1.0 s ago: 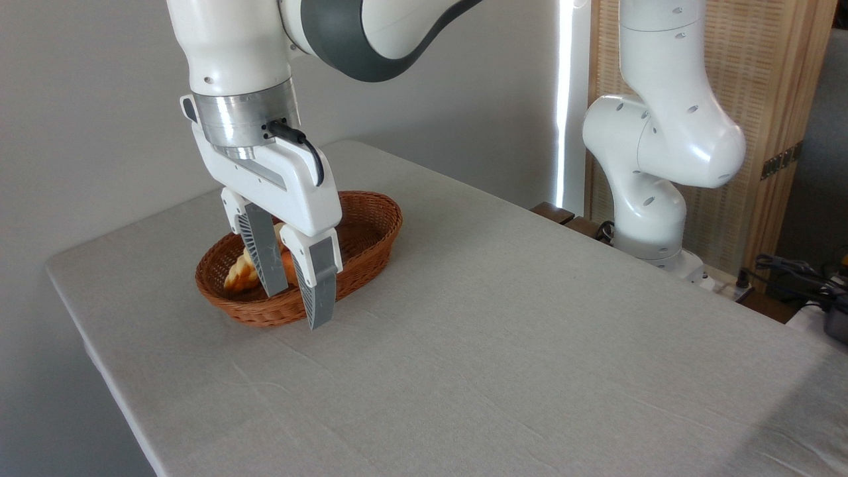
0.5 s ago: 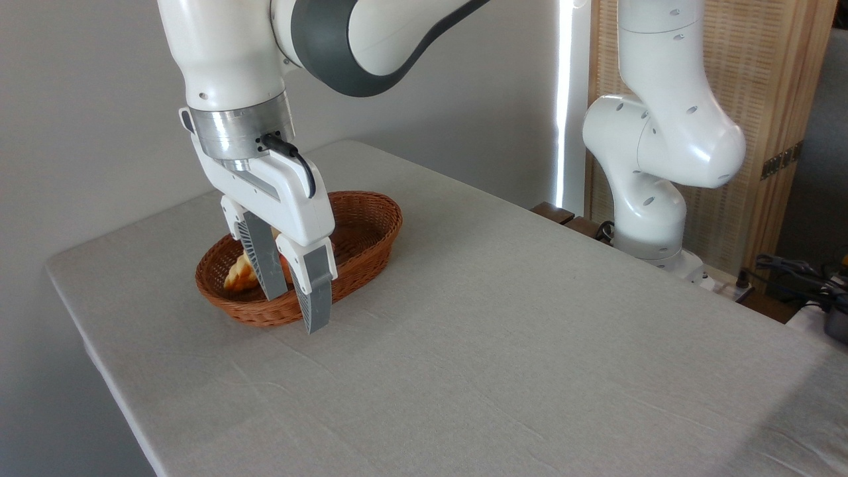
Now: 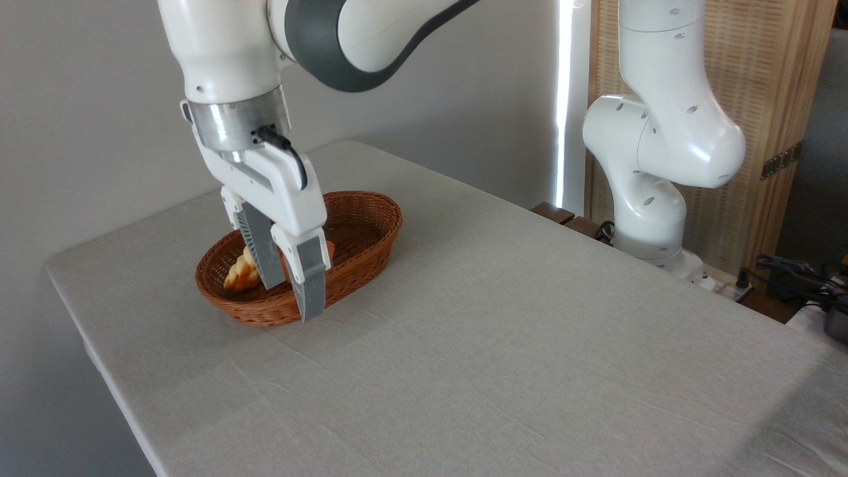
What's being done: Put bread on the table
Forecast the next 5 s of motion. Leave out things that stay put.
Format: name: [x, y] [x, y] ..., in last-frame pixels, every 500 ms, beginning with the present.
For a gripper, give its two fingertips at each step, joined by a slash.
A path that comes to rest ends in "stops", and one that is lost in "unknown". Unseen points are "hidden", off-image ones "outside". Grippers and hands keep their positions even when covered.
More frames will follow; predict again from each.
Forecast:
long braided bread: [260, 257] [260, 257] [260, 257] [260, 257] [260, 257] [260, 257] [258, 258] [263, 248] [292, 246] [339, 284] [374, 322]
robot gripper: [274, 286]/[313, 318] [289, 277]/[327, 309] [276, 253]/[310, 289] [255, 229]/[290, 261] [241, 242]/[274, 272] [235, 252]/[266, 278] [238, 254]/[261, 273] [248, 247]/[259, 257] [273, 247]/[286, 258] [315, 286]/[330, 298] [344, 322]/[363, 337]

